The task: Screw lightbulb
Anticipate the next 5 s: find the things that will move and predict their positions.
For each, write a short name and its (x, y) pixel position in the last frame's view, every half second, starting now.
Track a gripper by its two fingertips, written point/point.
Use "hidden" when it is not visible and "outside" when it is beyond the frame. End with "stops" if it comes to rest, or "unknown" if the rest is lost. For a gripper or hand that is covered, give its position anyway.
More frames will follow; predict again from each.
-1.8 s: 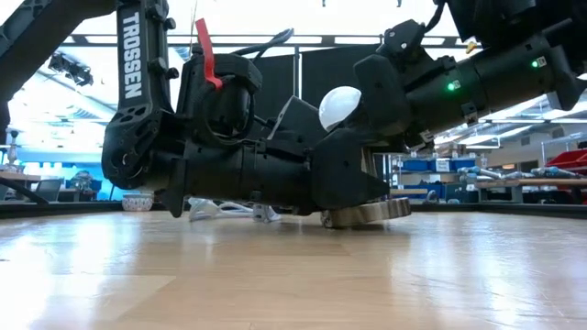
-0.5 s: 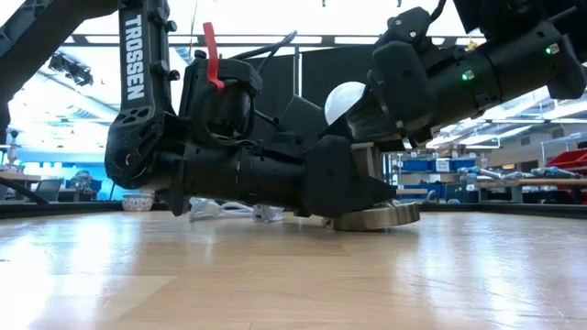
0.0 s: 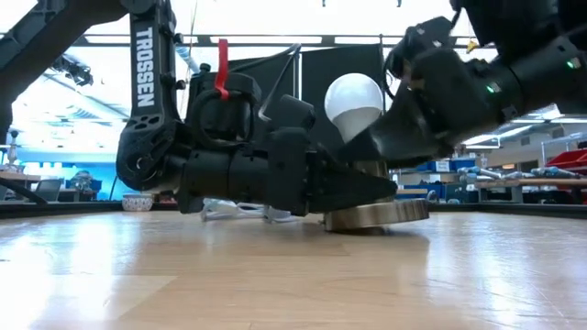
white lightbulb: (356, 107) (350, 101) (349, 99) (348, 96) (347, 96) (347, 98) (350, 103) (351, 111) (345, 115) stops
metal lamp base with socket: (374, 192) (367, 190) (367, 188) (367, 187) (368, 186) (370, 186) (372, 187) (369, 189) (359, 191) stops
white power cord: (254, 211) (262, 212) (263, 212) (264, 213) (265, 213) (266, 213) (266, 213) (252, 211) (239, 210) stops
robot's left gripper: (385, 220)/(389, 221) (385, 223)/(377, 221) (383, 219)/(370, 215) (385, 216)/(376, 211) (386, 212)/(378, 208) (387, 212)/(382, 208) (386, 211)/(387, 207) (372, 208)/(383, 205) (357, 207)/(374, 205) stops
robot's right gripper: (336, 155)/(343, 165) (339, 133)/(339, 151) (334, 109)/(330, 134) (333, 109)/(329, 134) (333, 116)/(331, 137) (332, 120)/(331, 135) (335, 126)/(338, 137) (337, 132)/(345, 141) (327, 136)/(339, 144) stops

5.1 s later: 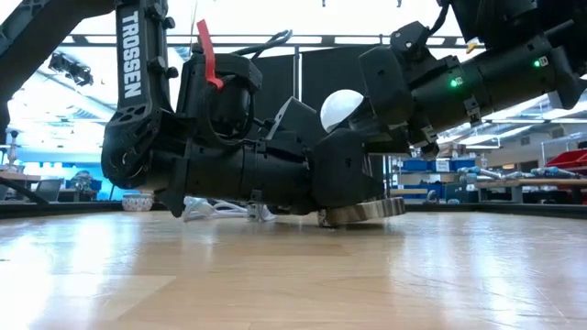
white lightbulb: (346, 117) (348, 115) (338, 112) (338, 113) (336, 114) (335, 114) (335, 114) (336, 113) (336, 112) (335, 110) (334, 108)
robot's left gripper: (357, 208)/(375, 206) (369, 211)/(383, 210) (362, 219)/(368, 218) (360, 219)/(365, 217) (360, 218)/(365, 216) (360, 216)/(365, 214) (360, 216)/(365, 214) (360, 216)/(366, 214) (361, 216)/(366, 215) (365, 215)/(365, 215) (366, 210)/(364, 208)
robot's right gripper: (329, 137)/(343, 146) (323, 133)/(342, 149) (325, 138)/(338, 149) (368, 129)/(372, 140) (399, 109)/(412, 111) (383, 136)/(401, 132) (390, 154)/(407, 157) (368, 160)/(376, 171) (383, 139)/(374, 163) (380, 115)/(359, 141) (353, 118)/(337, 139)

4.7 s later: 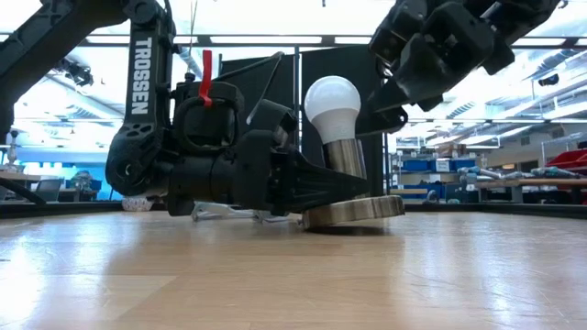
white lightbulb: (334, 108) (334, 108) (334, 107) (334, 106) (334, 110) (336, 115) (340, 118) (342, 118) (338, 110) (334, 100) (330, 92)
white power cord: (244, 211) (244, 211) (245, 211) (245, 211) (243, 211) (237, 210) (232, 208) (231, 208) (239, 209) (249, 211) (257, 211)
robot's left gripper: (366, 210)/(365, 209) (366, 210)/(364, 209) (366, 210)/(364, 209) (366, 210)/(364, 209) (364, 209)/(367, 207) (356, 206)/(367, 203) (354, 204)/(370, 202) (357, 206)/(374, 204) (369, 208)/(385, 209) (379, 209)/(377, 207) (363, 197)/(341, 187)
robot's right gripper: (370, 107)/(351, 131) (339, 127)/(325, 148) (328, 124)/(317, 144) (326, 129)/(320, 141) (323, 134)/(323, 143) (322, 137)/(328, 145) (326, 135)/(337, 144) (328, 139)/(339, 147) (326, 136)/(336, 149) (341, 125)/(331, 145) (324, 87)/(306, 121)

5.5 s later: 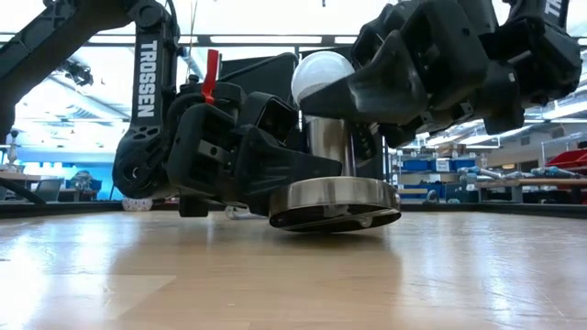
white lightbulb: (326, 88) (327, 87) (327, 88) (328, 89) (329, 89) (331, 88) (332, 88) (332, 90) (331, 91) (331, 93) (333, 100)
metal lamp base with socket: (334, 182) (334, 182) (335, 182) (337, 182) (338, 182) (339, 182) (341, 182) (342, 183) (343, 183) (348, 184) (356, 186)
robot's left gripper: (363, 196)/(341, 185) (363, 195)/(341, 184) (363, 195)/(342, 184) (366, 198)/(346, 188) (366, 198)/(347, 189) (366, 199)/(347, 189) (368, 199)/(350, 190) (369, 200)/(353, 192) (369, 201)/(353, 193) (371, 204)/(358, 196) (375, 206)/(371, 199)
robot's right gripper: (304, 107)/(289, 141) (300, 110)/(290, 134) (297, 112)/(290, 133) (300, 109)/(293, 133) (305, 106)/(295, 133) (324, 95)/(311, 124) (323, 97)/(310, 124) (317, 104)/(308, 128) (316, 110)/(309, 129) (315, 112)/(311, 130) (314, 120)/(315, 136)

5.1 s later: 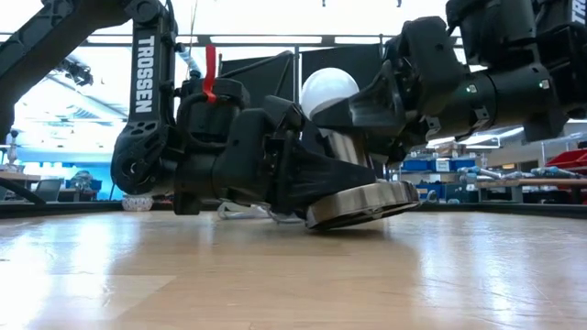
white lightbulb: (333, 101) (340, 105) (342, 109) (343, 113) (341, 115) (334, 116) (338, 119) (330, 122) (308, 125) (302, 125) (311, 123)
metal lamp base with socket: (358, 186) (363, 188) (362, 189) (360, 190) (358, 192) (351, 192) (355, 192) (346, 191) (322, 190) (314, 192) (319, 194)
white power cord: (261, 212) (259, 212) (253, 211) (247, 210) (243, 210) (241, 210) (251, 209) (257, 207) (255, 205) (258, 204) (268, 204)
robot's left gripper: (375, 205)/(372, 199) (374, 206)/(376, 200) (366, 209)/(375, 204) (355, 210)/(368, 206) (348, 210)/(363, 207) (345, 209)/(359, 207) (349, 210)/(363, 209) (343, 217)/(352, 215) (322, 217)/(328, 213) (318, 216)/(323, 213) (321, 221)/(322, 219)
robot's right gripper: (315, 121)/(316, 137) (318, 127)/(323, 139) (321, 133)/(329, 142) (316, 139)/(327, 145) (315, 142)/(328, 146) (308, 142)/(326, 148) (321, 143)/(340, 149) (362, 148)/(374, 150) (376, 151)/(390, 150) (375, 150)/(389, 152) (375, 140)/(389, 148)

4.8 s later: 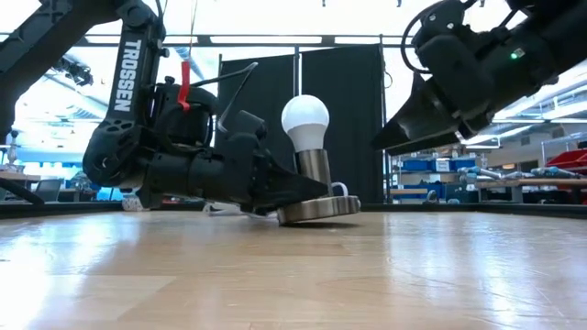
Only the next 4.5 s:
white lightbulb: (305, 123) (319, 124) (290, 125) (263, 127) (240, 127) (232, 127) (255, 126) (293, 125) (291, 125) (283, 125)
metal lamp base with socket: (317, 192) (321, 197) (290, 198) (263, 198) (238, 198) (229, 198) (253, 198) (293, 198) (291, 198) (282, 198)
white power cord: (267, 204) (270, 204) (270, 202) (262, 202) (253, 202) stops
robot's left gripper: (321, 217)/(323, 214) (321, 221)/(323, 219) (303, 216)/(301, 212) (269, 200)/(267, 195) (235, 201)/(230, 194) (219, 193)/(211, 188) (247, 205)/(241, 202) (293, 195)/(294, 199) (285, 210)/(286, 215) (280, 181)/(280, 181)
robot's right gripper: (374, 146)/(388, 152) (373, 136)/(387, 144) (384, 132)/(396, 138) (400, 119)/(408, 124) (404, 125)/(411, 127) (402, 124)/(410, 126) (400, 126)/(409, 127) (402, 124)/(410, 125) (412, 120)/(418, 122) (420, 148)/(425, 147)

